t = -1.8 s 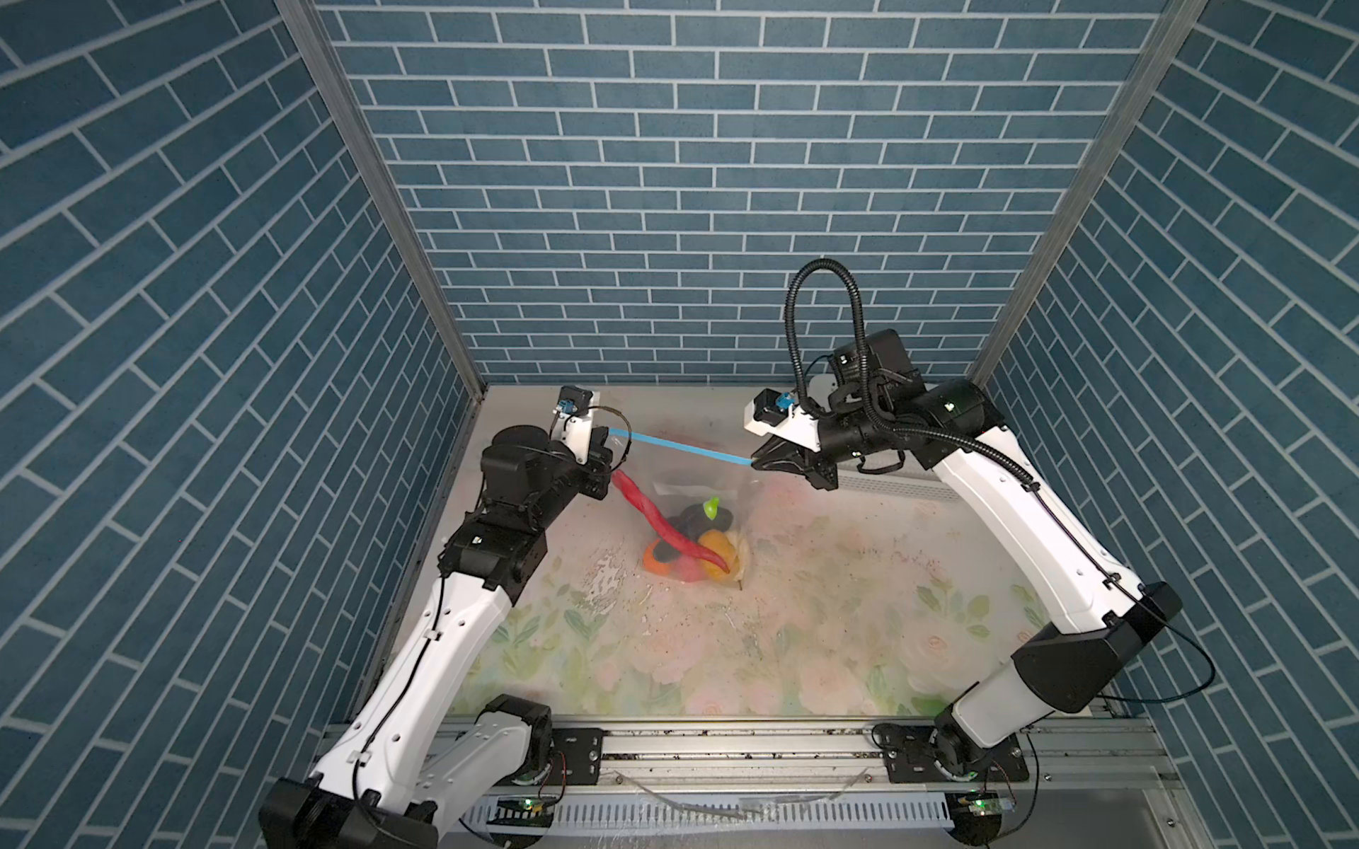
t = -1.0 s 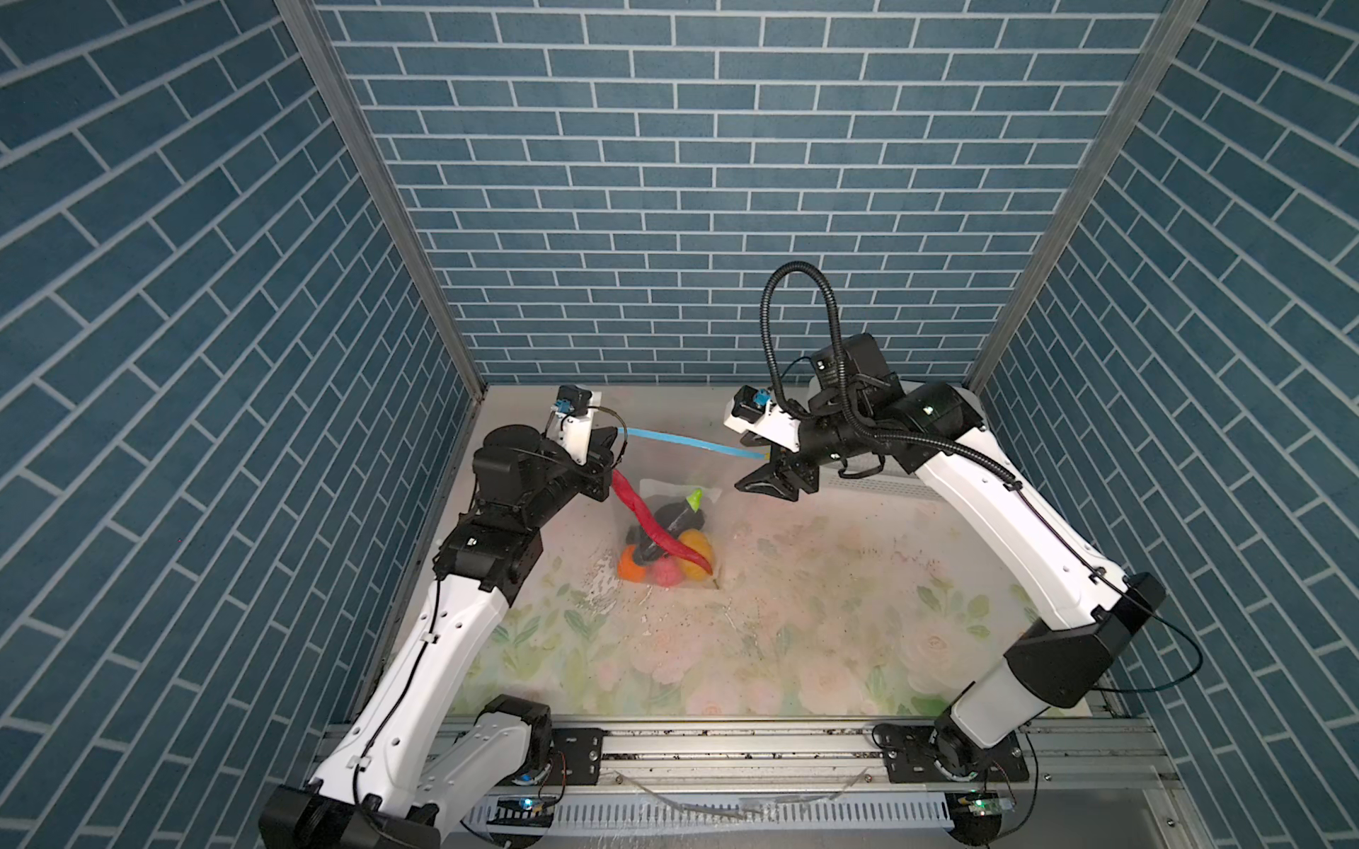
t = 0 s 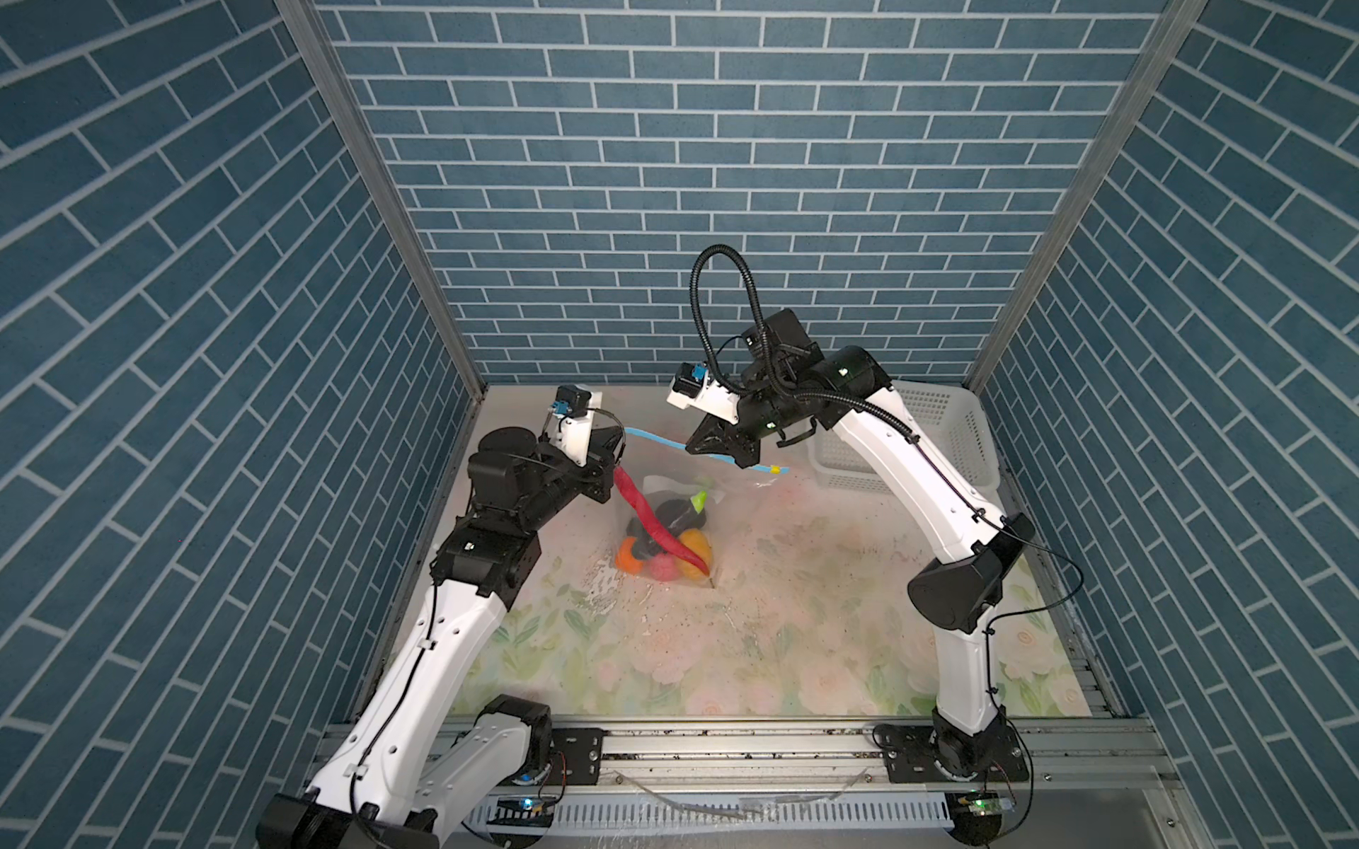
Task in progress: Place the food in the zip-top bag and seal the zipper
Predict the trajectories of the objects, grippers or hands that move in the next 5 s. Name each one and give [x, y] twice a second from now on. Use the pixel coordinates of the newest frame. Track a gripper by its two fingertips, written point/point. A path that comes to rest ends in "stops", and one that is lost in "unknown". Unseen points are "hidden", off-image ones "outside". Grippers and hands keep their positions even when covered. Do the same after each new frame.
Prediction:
clear zip-top bag of toy food: [684, 505] [690, 508] [701, 506] [740, 504] [816, 546] [927, 560] [925, 588] [886, 588] [848, 587] [813, 585] [783, 579]
robot's left gripper: [621, 430]/[622, 431] [621, 430]/[622, 430] [600, 410]/[633, 423] [597, 420]/[633, 431] [603, 430]/[638, 440] [614, 433]/[650, 443] [623, 441]/[658, 450] [619, 457]/[654, 464] [609, 469]/[644, 472] [589, 485]/[626, 485] [580, 491]/[619, 490]
robot's right gripper: [688, 451]/[688, 450] [689, 451]/[689, 450] [699, 446]/[699, 445] [741, 450]/[742, 449] [835, 479]/[836, 478] [952, 506]/[953, 506] [884, 524]/[885, 524] [830, 508]/[831, 508] [766, 509]/[767, 509] [719, 533]/[720, 533] [693, 548]/[694, 547]

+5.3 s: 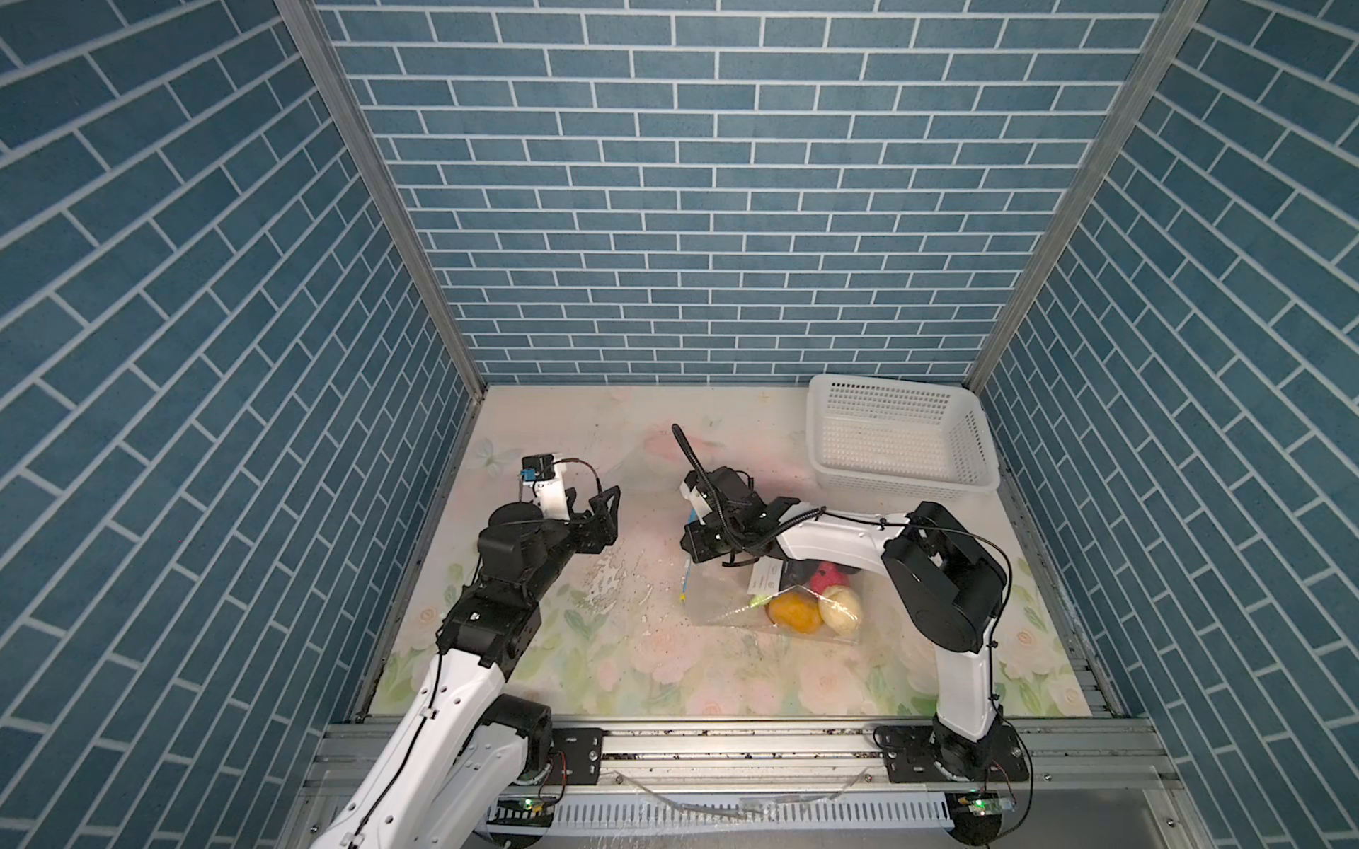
robot's left gripper: [578, 491]/[619, 491] [593, 502]/[636, 499] [627, 512]/[673, 512] [586, 495]/[642, 496] [542, 494]/[595, 498] [528, 496]/[579, 496] stops
robot's right gripper: [681, 545]/[687, 544] [687, 514]/[705, 508] [815, 533]/[835, 531] [886, 513]/[920, 512] [906, 512]/[945, 513] [915, 505]/[953, 509] [909, 507]/[960, 515] [906, 509]/[960, 516] [905, 505]/[958, 511] stops

